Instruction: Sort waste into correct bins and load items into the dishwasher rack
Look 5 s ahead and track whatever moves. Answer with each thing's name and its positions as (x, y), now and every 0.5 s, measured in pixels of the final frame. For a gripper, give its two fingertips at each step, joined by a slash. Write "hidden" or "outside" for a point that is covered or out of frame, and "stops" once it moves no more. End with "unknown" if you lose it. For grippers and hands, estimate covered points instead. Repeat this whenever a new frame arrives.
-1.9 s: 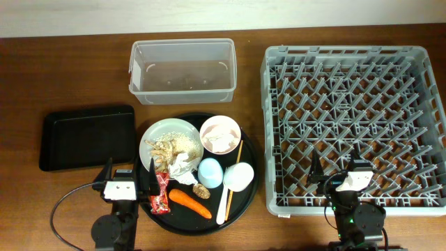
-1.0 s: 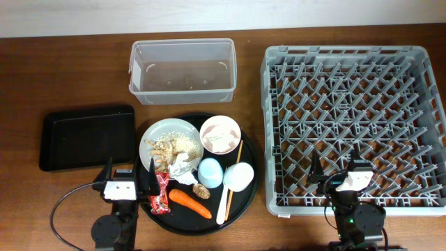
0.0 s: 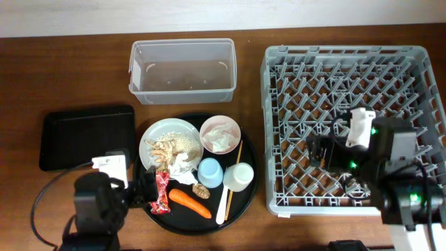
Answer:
white cup: (238, 176) (238, 176) (238, 176) hidden (414, 144) (430, 168) (426, 172) stops
light blue cup: (210, 172) (210, 172) (210, 172) (210, 172) (210, 172) (210, 172) (210, 172) (210, 172) (210, 172) (217, 158) (359, 147)
robot's left gripper: (116, 172)/(154, 169) (117, 174)/(155, 171) (117, 174)/(155, 171) (117, 174)/(155, 171) (118, 174)/(155, 171) (118, 175)/(155, 172) (116, 173)/(154, 169) (98, 190)/(134, 173) (93, 194)/(128, 175) stops
robot's right gripper: (308, 140)/(343, 141) (230, 185)/(257, 166) (232, 182)/(252, 170) (263, 139)/(283, 132) (431, 143)/outside (428, 151)/outside (318, 116)/(351, 122) (205, 170)/(234, 151) (197, 179)/(222, 164) (204, 171)/(221, 163) (372, 117)/(392, 126)

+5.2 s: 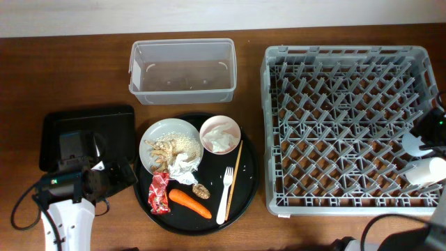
light blue cup: (417, 144) (406, 150) stops
small crumpled tissue: (220, 138) (220, 138) (220, 138) (220, 138) (217, 134) (196, 96) (176, 93) stops
small crumpled tissue: (220, 136) (220, 136) (220, 136) (220, 136) (220, 136) (220, 136) (220, 136) hidden hidden hidden (183, 79)
robot's left gripper: (93, 195)/(129, 176) (93, 195)/(129, 176) (93, 193)/(128, 174) (171, 122)/(205, 124) (213, 135)/(234, 139) (194, 61)/(194, 61) (174, 72)/(206, 71) (210, 128)/(241, 137) (223, 136)/(223, 136) (170, 58)/(191, 59) (160, 139)/(183, 140)
robot's right gripper: (418, 130)/(436, 144) (395, 134)/(424, 157) (251, 129)/(282, 119) (315, 127)/(352, 134) (326, 128)/(364, 137) stops

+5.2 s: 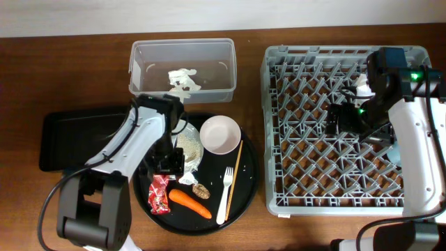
red wrapper: (159, 193) (157, 197) (169, 129) (187, 84) (190, 82) stops
large crumpled white napkin: (183, 169) (183, 169) (183, 169) (183, 169) (183, 166) (189, 107) (173, 76) (151, 83) stops
orange carrot: (190, 203) (190, 203) (190, 203) (190, 203) (190, 203) (190, 203) (190, 203) (190, 203) (191, 202) (180, 176) (161, 133)
robot's left gripper: (155, 180)/(177, 180) (153, 184)/(165, 184) (171, 96)/(171, 96) (162, 86)/(192, 85) (169, 171)/(184, 170) (178, 101)/(178, 101) (164, 80)/(196, 78) (155, 189)/(186, 166) (168, 211)/(192, 186) (176, 204)/(183, 197) (177, 104)/(186, 99)

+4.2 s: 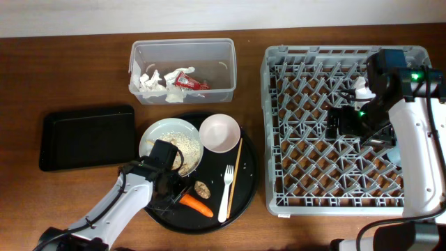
orange carrot: (192, 202) (173, 159) (154, 116) (93, 125) (84, 140) (92, 126) stops
brown walnut-like food scrap: (202, 189) (203, 189) (204, 189) (205, 189) (205, 189) (205, 189) (200, 186) (190, 180) hidden (89, 145) hidden
robot's left gripper: (171, 209)/(187, 192) (181, 202)/(188, 195) (158, 79)/(166, 73) (65, 130)/(69, 121) (47, 152)/(61, 120) (179, 178)/(212, 167) (201, 190)/(215, 186) (185, 178)/(191, 176) (79, 143)/(82, 137) (74, 155)/(85, 134) (122, 192)/(148, 175)
robot's right gripper: (327, 136)/(365, 143) (327, 136)/(365, 143) (327, 136)/(365, 143) (327, 137)/(365, 143) (327, 137)/(365, 144) (327, 137)/(365, 144) (327, 137)/(365, 144) (327, 138)/(365, 144) (327, 138)/(365, 145) (327, 138)/(365, 145) (277, 133)/(310, 126)

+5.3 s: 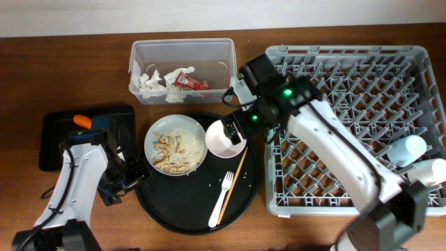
pink bowl: (226, 138) (226, 138) (228, 143) (296, 100) (376, 64) (392, 72) (408, 80) (413, 84) (403, 87) (389, 87) (388, 84)
robot's right gripper: (227, 133)/(256, 119) (231, 142)/(248, 136) (242, 141)/(243, 141) (321, 86)/(322, 86) outside (417, 86)/(417, 86) (417, 88)/(418, 88) (421, 89)/(421, 89) (397, 87)/(402, 89) (361, 90)/(380, 92) (378, 102)/(394, 106)

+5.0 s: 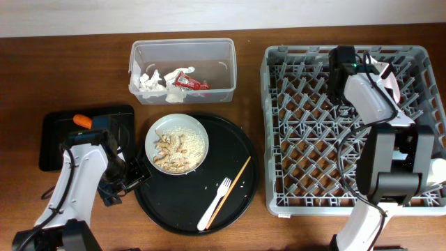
pink bowl: (388, 84) (410, 91) (393, 90) (382, 89) hidden (382, 89) stops
white plastic fork: (214, 204) (214, 204) (214, 204) (214, 204) (214, 204) (214, 204) (219, 199) (227, 195) (234, 194) (265, 173) (285, 162)
wooden chopstick: (229, 192) (229, 192) (229, 192) (229, 192) (229, 192) (229, 192) (227, 187) (229, 182) (232, 179) stops
grey plate with food scraps: (177, 144) (177, 144) (177, 144) (177, 144) (177, 144) (177, 144) (174, 144) (171, 149) (169, 159) stops
robot's right gripper: (378, 102)/(394, 106) (401, 107)/(413, 111) (383, 92)/(402, 100) (358, 93)/(396, 101) (291, 137)/(326, 141) (210, 199)/(240, 196) (212, 198)/(229, 198) (233, 191)/(234, 191) (234, 189)/(236, 188) (293, 137)/(294, 137) (284, 153)/(292, 154)

